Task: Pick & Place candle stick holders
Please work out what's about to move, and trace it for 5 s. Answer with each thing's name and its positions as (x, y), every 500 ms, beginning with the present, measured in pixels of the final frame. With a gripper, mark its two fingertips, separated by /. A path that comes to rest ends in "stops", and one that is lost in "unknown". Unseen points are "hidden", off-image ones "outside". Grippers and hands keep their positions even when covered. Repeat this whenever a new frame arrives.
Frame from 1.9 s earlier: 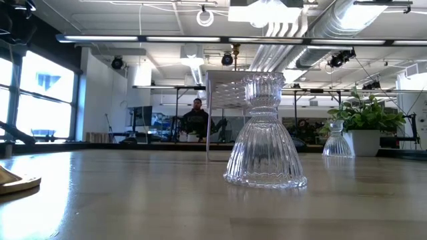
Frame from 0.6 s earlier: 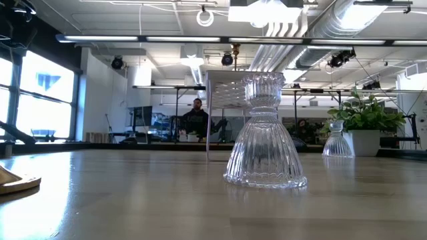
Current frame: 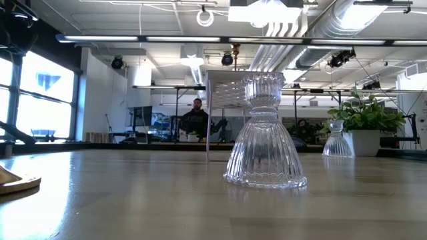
ribbed glass candle holder: hidden hidden (2, 133) (9, 131) stops
robot's left gripper: outside outside outside outside outside outside outside outside outside outside/(6, 126) outside/(18, 127)

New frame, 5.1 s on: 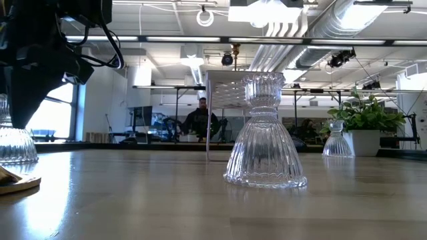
ribbed glass candle holder: (11, 131) (13, 131) (18, 131) (47, 106) (107, 44) (163, 11) (200, 33) (215, 53) (219, 69) (215, 77) (217, 81)
robot's left gripper: outside/(18, 127) (1, 124)/(18, 127) (10, 124)/(19, 126) (41, 119)/(48, 118) (106, 31)/(113, 26) (157, 11)/(163, 4) (197, 35)/(202, 28) (211, 54)/(217, 48) (214, 68)/(220, 64) (212, 74)/(217, 70) (215, 84)/(220, 80)

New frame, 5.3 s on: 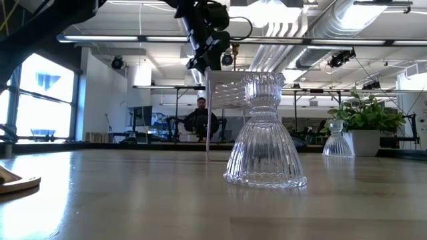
robot's left gripper: (213, 84)/(218, 80) (210, 82)/(215, 79) (209, 82)/(214, 79) (208, 81)/(213, 78) (208, 81)/(213, 79) (209, 81)/(214, 78) (209, 82)/(213, 78) (207, 82)/(212, 79) (206, 83)/(214, 78) (205, 83)/(212, 78) (194, 80)/(201, 76)

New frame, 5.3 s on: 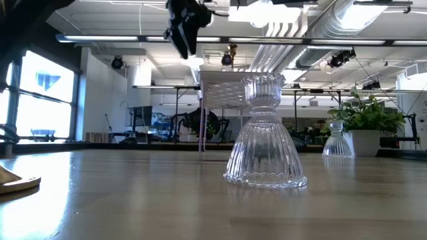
robot's left gripper: (187, 60)/(193, 56) (181, 5)/outside (149, 34)/(150, 35) (145, 42)/(145, 43) stops
robot's right gripper: outside/(272, 1) (268, 27)/(268, 27) (251, 63)/(251, 63) (237, 88)/(237, 88) (239, 90)/(239, 90) (236, 91)/(236, 91) (228, 88)/(228, 88) (234, 89)/(234, 89) (230, 87)/(230, 87) (228, 85)/(228, 85) (231, 93)/(231, 93)

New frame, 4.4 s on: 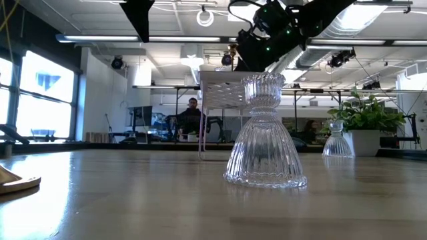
robot's left gripper: (147, 41)/(147, 43) (147, 41)/(147, 43) (147, 41)/(147, 43) (146, 42)/(146, 43) (143, 43)/(142, 44) stops
robot's right gripper: (226, 82)/(226, 82) (233, 90)/(233, 90) (224, 93)/(224, 93) (236, 84)/(236, 84) (252, 28)/(252, 28) outside outside outside outside outside outside

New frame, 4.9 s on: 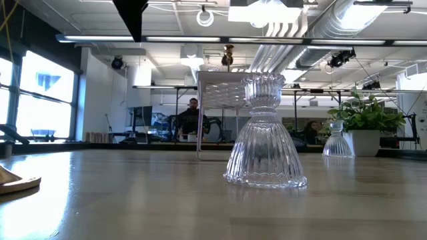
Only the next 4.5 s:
robot's right gripper: outside outside outside outside outside outside outside outside outside (426, 32)/(426, 32)

